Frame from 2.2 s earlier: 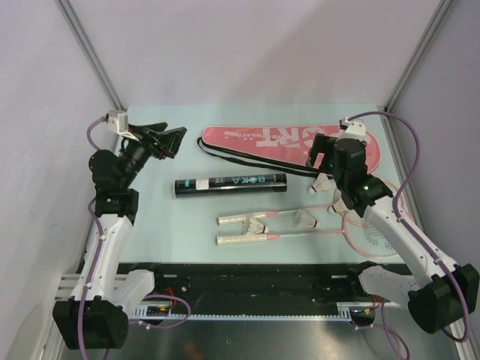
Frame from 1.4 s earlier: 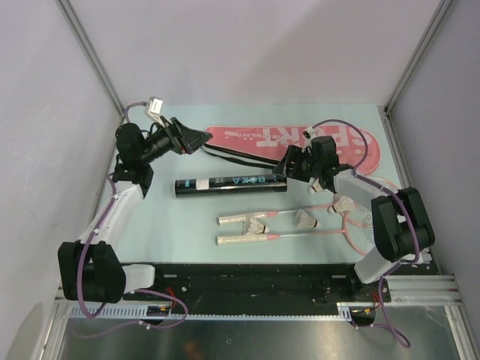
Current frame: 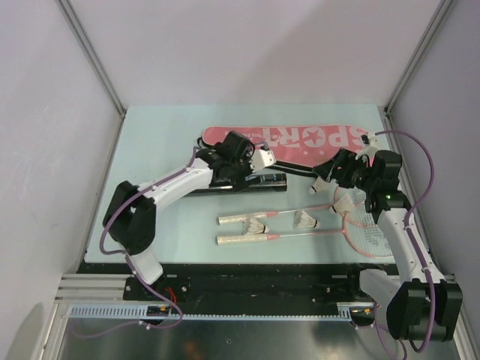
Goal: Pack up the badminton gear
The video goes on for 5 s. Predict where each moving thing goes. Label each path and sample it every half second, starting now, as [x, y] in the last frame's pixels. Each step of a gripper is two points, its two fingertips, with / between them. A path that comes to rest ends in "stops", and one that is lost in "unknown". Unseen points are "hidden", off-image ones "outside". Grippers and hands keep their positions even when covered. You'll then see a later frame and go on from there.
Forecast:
black shuttlecock tube: [230, 184] [230, 184] [230, 183] [229, 181] [222, 178] [212, 179] [211, 188] [213, 189] [217, 189] stops
clear plastic tube lid: [286, 182] [286, 182] [286, 180] [284, 176] [272, 161] [254, 146] [250, 150] [252, 151] [260, 151] stops
robot's left gripper: [238, 161]/[246, 183] [238, 175]/[243, 197] [241, 173]/[246, 193] [243, 175]/[246, 190] [231, 158]/[239, 174] [208, 172]/[221, 186] [211, 173]/[224, 188] [214, 174]/[227, 189] [214, 174]/[227, 189] [228, 171]/[240, 188] [218, 175]/[230, 190]
robot's right gripper: [314, 168]/[329, 172] [313, 170]/[328, 174] [312, 171]/[327, 175] [312, 171]/[327, 175] [298, 174]/[314, 175] [269, 164]/[281, 159] [247, 163]/[258, 158] [247, 159]/[255, 155] [250, 156]/[250, 156] [278, 150]/[278, 150] [293, 134]/[294, 134]

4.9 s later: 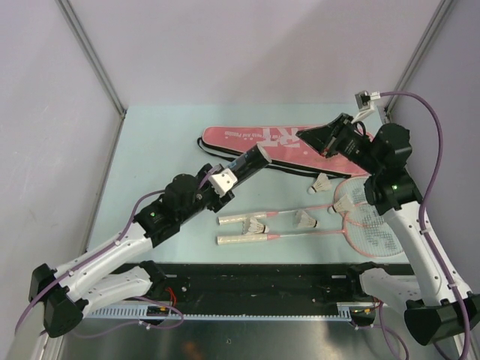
black shuttlecock tube: [220, 187] [220, 187] [220, 187] [221, 187] [222, 187] [209, 181] [191, 169] stops
clear plastic tube lid: [263, 153] [263, 153] [263, 153] [267, 152] [281, 145] [284, 151] [269, 180] [265, 186] stops
robot's left gripper: [218, 175]/[230, 190] [218, 175]/[230, 190] [218, 175]/[230, 190] [218, 174]/[230, 190] [220, 174]/[233, 190] [206, 169]/[220, 182] [183, 160]/[202, 169] stops
robot's right gripper: [297, 132]/[297, 132] [264, 146]/[268, 145] [256, 150]/[259, 150] [257, 149]/[257, 149] [293, 130]/[293, 130] [282, 140]/[282, 140] [266, 173]/[268, 174] [264, 185]/[289, 186] [297, 206]/[314, 209] [304, 213]/[317, 215] [311, 214]/[311, 214]

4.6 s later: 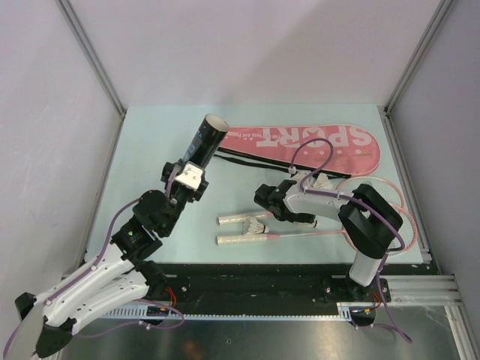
black shuttlecock tube: [191, 168] [193, 169] [211, 187] [215, 189] [219, 191] [221, 192] [219, 192] [209, 187] [193, 176] [176, 164] [176, 164]
white feather shuttlecock: [305, 220] hidden [295, 159] [282, 161] [269, 164] [259, 166] [256, 165] [242, 156] [218, 141] [193, 128] [192, 128]
robot's left gripper: [184, 160]/[203, 169] [188, 161]/[206, 171] [215, 172]/[228, 188] [222, 178]/[234, 196] [223, 180]/[235, 197] [222, 182]/[233, 199] [223, 181]/[234, 199] [219, 181]/[230, 197] [187, 167]/[204, 177] [164, 162]/[184, 167] [163, 161]/[184, 166]
robot's right gripper: [304, 213]/[315, 215] [309, 208]/[309, 208] [299, 156]/[299, 156] [288, 147]/[288, 147] [269, 153]/[269, 153] [258, 164]/[270, 159] [257, 171]/[271, 165] [257, 169]/[275, 162] [268, 185]/[291, 189] [251, 221]/[268, 222] [259, 219]/[263, 219]

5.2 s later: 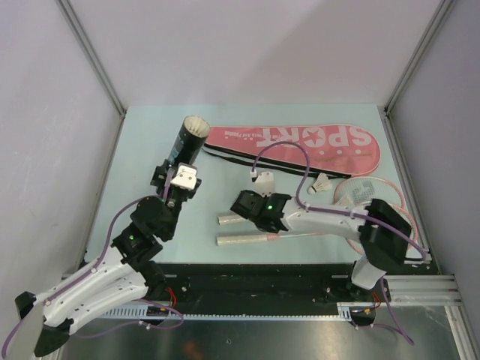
black shuttlecock tube: [178, 164] [204, 183] [218, 194] [220, 196] [220, 196] [220, 195] [218, 196] stops
white feather shuttlecock: [195, 129] [237, 153] [254, 170] [254, 175] [252, 176] [247, 177] [248, 176] [246, 172] stops
white feather shuttlecock: hidden [279, 169] [279, 159] [266, 164] [258, 171] [252, 174] [253, 173] [251, 168] stops
white feather shuttlecock: [341, 205] [341, 205] [341, 205] [341, 205] [341, 205] [341, 205] [341, 205] [341, 205] [341, 205] [341, 205] [320, 183]
robot's left gripper: [169, 160]/[190, 167] [211, 172]/[225, 187] [224, 182]/[234, 199] [224, 184]/[235, 201] [224, 184]/[234, 201] [220, 185]/[231, 201] [221, 182]/[232, 198] [216, 179]/[229, 195] stops
robot's right gripper: [267, 212]/[267, 212] [308, 147]/[308, 147] [279, 158]/[279, 158] [267, 160]/[267, 160] [260, 174]/[272, 169] [241, 177]/[256, 173] [266, 165]/[286, 160] [326, 166]/[352, 174] [346, 181]/[363, 193] [339, 196]/[342, 198] [340, 170]/[340, 170]

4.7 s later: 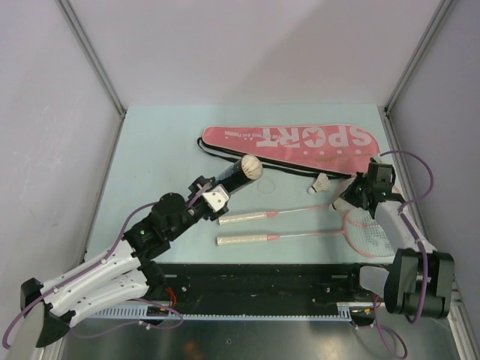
white feather shuttlecock: [251, 168] [251, 169] [251, 169] [251, 169] [251, 169] [250, 169] [249, 170] [246, 171] [240, 171] [244, 172] [245, 173]
white feather shuttlecock: [342, 203] [299, 165] [248, 180] [271, 160] [261, 161] [256, 163] [254, 165] [251, 167] [245, 169] [248, 170] [249, 170]
robot's right gripper: [341, 195]/[341, 195] [304, 159]/[304, 159] [250, 177]/[250, 177] [265, 162]/[265, 162] [250, 163]/[262, 157] [243, 174]/[255, 165] [253, 170]/[270, 160] [248, 166]/[266, 159] [234, 170]/[254, 163] [284, 154]/[307, 147] [321, 167]/[342, 173]

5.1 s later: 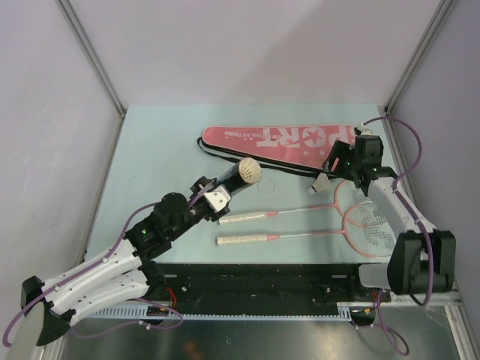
white feather shuttlecock: [320, 184] [319, 184] [318, 162] [280, 163] [261, 162] [262, 161] [257, 164] [256, 167] [254, 169] [248, 171] [250, 171]
robot's right gripper: [324, 165]/[341, 172] [319, 179]/[324, 180] [318, 155]/[318, 155] [281, 160]/[281, 160] [253, 167]/[253, 167] [257, 164]/[257, 164] [246, 171]/[259, 163] [254, 171]/[266, 162] [256, 163]/[274, 155] [238, 174]/[254, 167] [247, 169]/[264, 162]

